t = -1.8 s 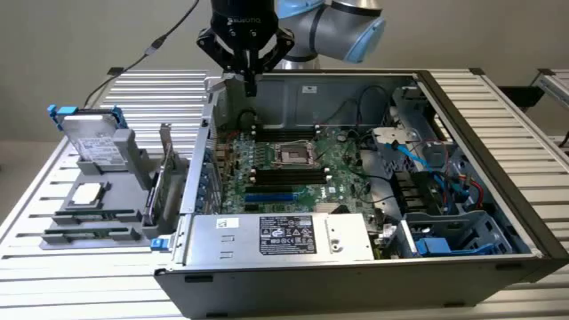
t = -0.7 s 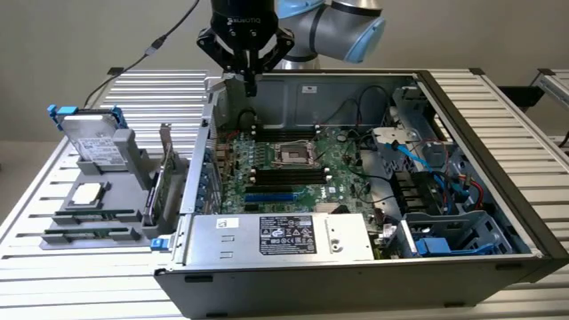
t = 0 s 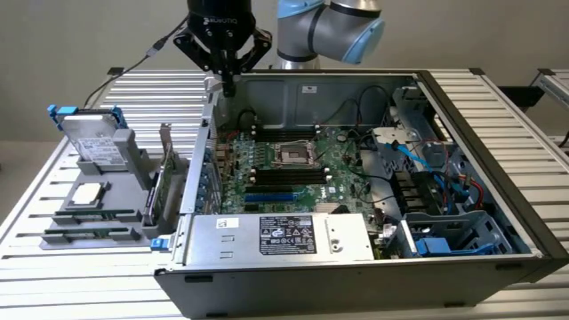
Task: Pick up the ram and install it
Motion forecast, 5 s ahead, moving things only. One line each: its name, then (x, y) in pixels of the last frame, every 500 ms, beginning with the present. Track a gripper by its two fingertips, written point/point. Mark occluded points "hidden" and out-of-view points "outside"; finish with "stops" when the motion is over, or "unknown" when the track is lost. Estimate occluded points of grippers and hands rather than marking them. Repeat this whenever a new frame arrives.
gripper: (231, 93)/(231, 93) (214, 93)/(214, 93) (198, 96)/(198, 96) (184, 101)/(183, 101) (170, 106)/(170, 106) (156, 113)/(156, 113) (146, 117)/(146, 117) (138, 122)/(138, 122) (129, 126)/(129, 126) (121, 131)/(121, 131) (112, 135)/(112, 135)

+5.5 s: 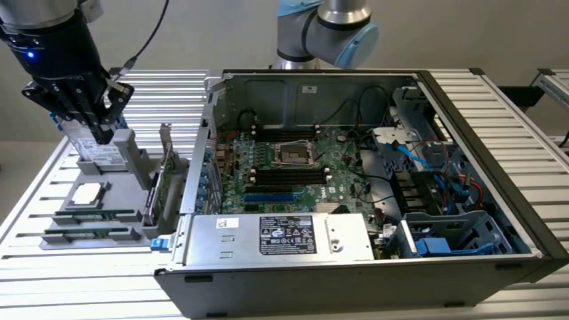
gripper: (104, 140)/(104, 140) (95, 145)/(95, 145) (86, 149)/(85, 149) (76, 154)/(76, 154) (72, 155)/(72, 155) stops

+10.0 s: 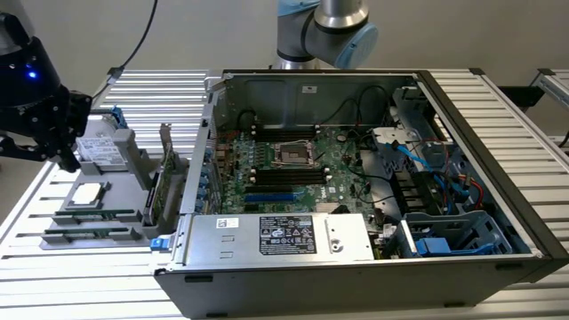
gripper: (69, 168)/(69, 169) (70, 169)/(69, 170) (70, 171)/(70, 171) (71, 172)/(71, 172) (73, 173)/(72, 173) (74, 174)/(73, 174) (74, 173)/(73, 175) (77, 168)/(70, 179) (74, 173)/(66, 184) (70, 179)/(63, 190) (69, 187)/(62, 198)

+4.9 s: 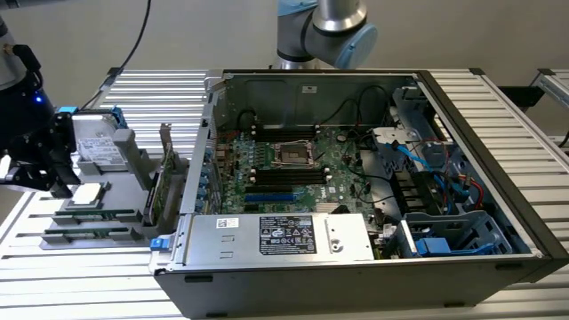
gripper: (70, 185)/(62, 196) (69, 193)/(63, 204) (70, 199)/(64, 211) (71, 204)/(65, 216) (73, 208)/(68, 220) (76, 211)/(71, 223) (78, 215)/(74, 227) (81, 218)/(76, 230) (83, 221)/(79, 233) (85, 224)/(82, 236) (88, 227)/(85, 238)

